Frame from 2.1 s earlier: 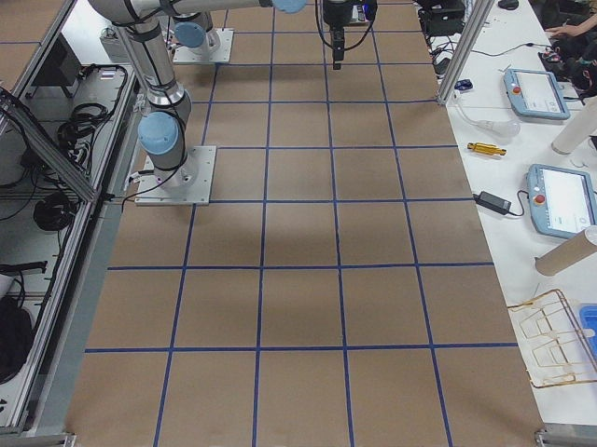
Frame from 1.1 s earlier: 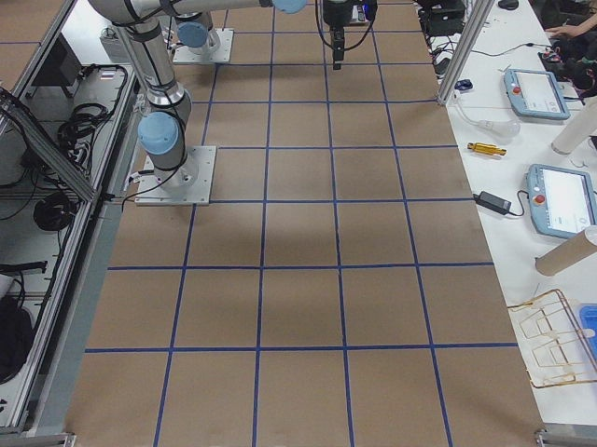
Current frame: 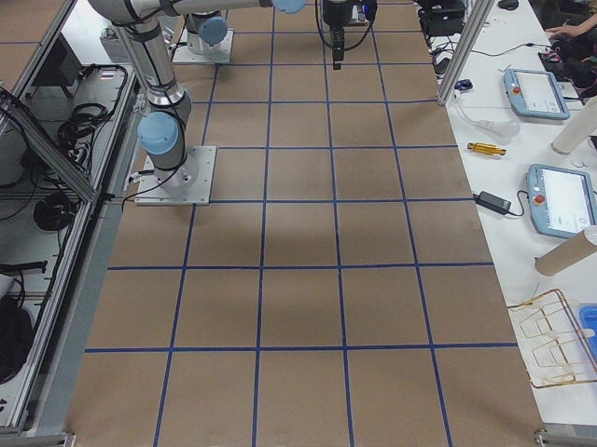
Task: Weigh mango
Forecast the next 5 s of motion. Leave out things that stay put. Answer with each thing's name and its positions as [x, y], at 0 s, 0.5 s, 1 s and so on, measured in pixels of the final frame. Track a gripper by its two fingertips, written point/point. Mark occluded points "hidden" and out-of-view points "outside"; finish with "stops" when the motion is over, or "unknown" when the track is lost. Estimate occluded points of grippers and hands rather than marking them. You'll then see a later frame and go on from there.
robot's left gripper: outside outside outside outside outside outside outside [332, 0]/[317, 1] [331, 3]/[318, 4] [330, 0]/[320, 1] outside

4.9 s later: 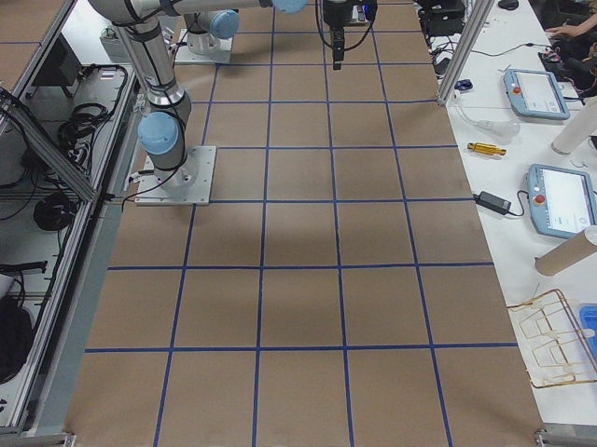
robot's left gripper: outside outside/[324, 0] [340, 13]/[328, 14] [342, 22]/[331, 23] [342, 23]/[331, 24] [346, 15]/[329, 16] outside outside outside outside outside

